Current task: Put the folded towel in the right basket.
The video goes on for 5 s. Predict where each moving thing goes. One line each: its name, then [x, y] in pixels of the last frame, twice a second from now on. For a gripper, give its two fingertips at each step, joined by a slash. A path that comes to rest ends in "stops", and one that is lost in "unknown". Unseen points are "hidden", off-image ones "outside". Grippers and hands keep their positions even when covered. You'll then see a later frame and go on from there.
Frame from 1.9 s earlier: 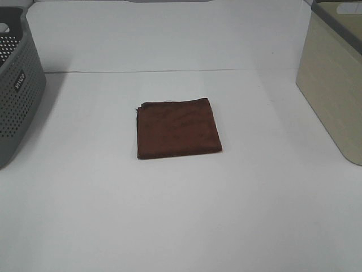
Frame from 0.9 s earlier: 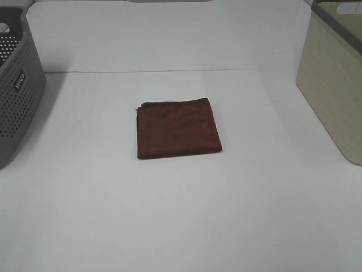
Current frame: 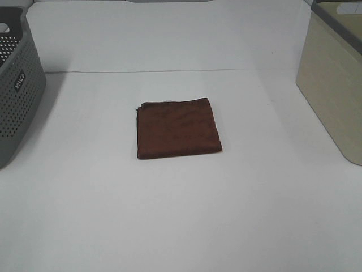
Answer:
black robot gripper: outside outside outside outside outside outside outside [230, 78]/[264, 75] [218, 93]/[251, 93] [205, 109]/[236, 111] [194, 123]/[224, 128]

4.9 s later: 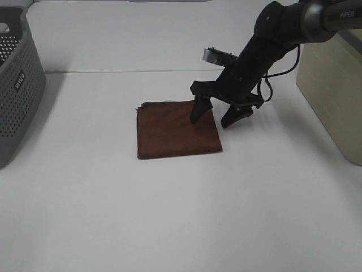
folded brown towel: [178, 129] [177, 129] [170, 130] [178, 127] [216, 100] [275, 64] [319, 26] [353, 32] [352, 33] hidden hidden
black robot gripper: [193, 124]/[224, 128] [195, 123]/[224, 129] [186, 126]/[203, 128] [195, 115]/[204, 114] [216, 80]/[221, 78] [276, 39]/[280, 37] outside outside outside outside outside

